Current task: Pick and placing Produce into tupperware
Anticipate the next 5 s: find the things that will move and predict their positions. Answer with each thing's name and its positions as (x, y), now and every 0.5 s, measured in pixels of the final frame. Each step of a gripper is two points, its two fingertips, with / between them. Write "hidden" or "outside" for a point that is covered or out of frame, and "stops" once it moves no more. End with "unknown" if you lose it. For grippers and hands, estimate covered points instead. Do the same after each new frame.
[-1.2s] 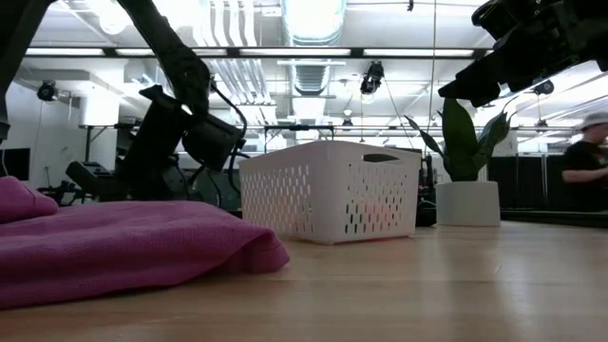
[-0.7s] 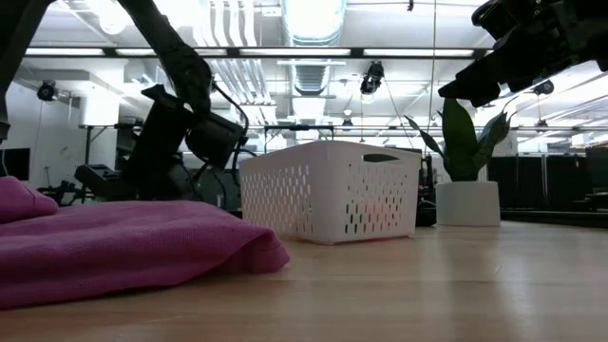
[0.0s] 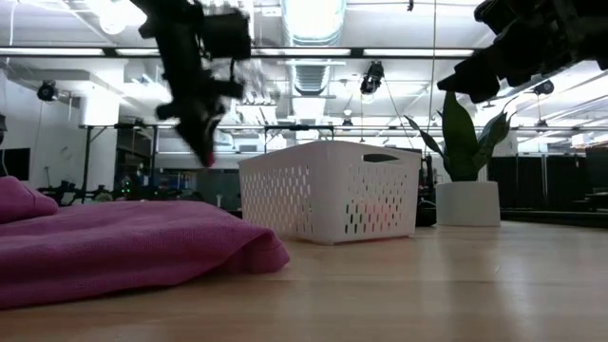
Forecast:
small red produce: (209, 159) (270, 131) (308, 138) hidden hidden hidden hidden hidden hidden hidden hidden
robot's left gripper: (212, 162)/(209, 164) (301, 102)/(300, 99) (315, 136)/(314, 135) (320, 131)/(319, 126) (315, 26)/(316, 24) outside (160, 17)/(160, 17) (148, 52)/(148, 52) (148, 81)/(148, 81) stops
robot's right gripper: (454, 73)/(438, 87) (455, 64)/(439, 79) (456, 64)/(440, 79) (455, 64)/(440, 79) (455, 62)/(439, 77) (454, 62)/(439, 77) (454, 62)/(439, 77) (449, 42)/(435, 59) (450, 38)/(436, 55) (470, 50)/(469, 50) (493, 62)/(493, 62)

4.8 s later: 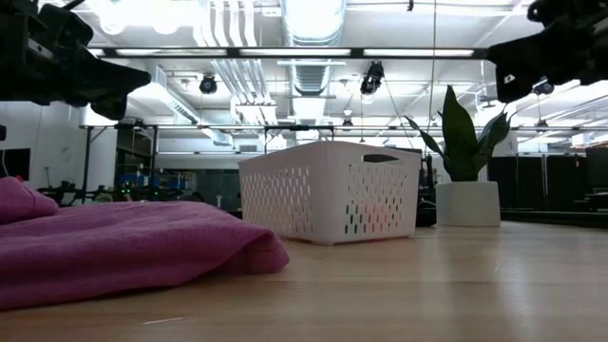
robot's right gripper: (484, 55)/(484, 55) (493, 78)/(493, 78) stops

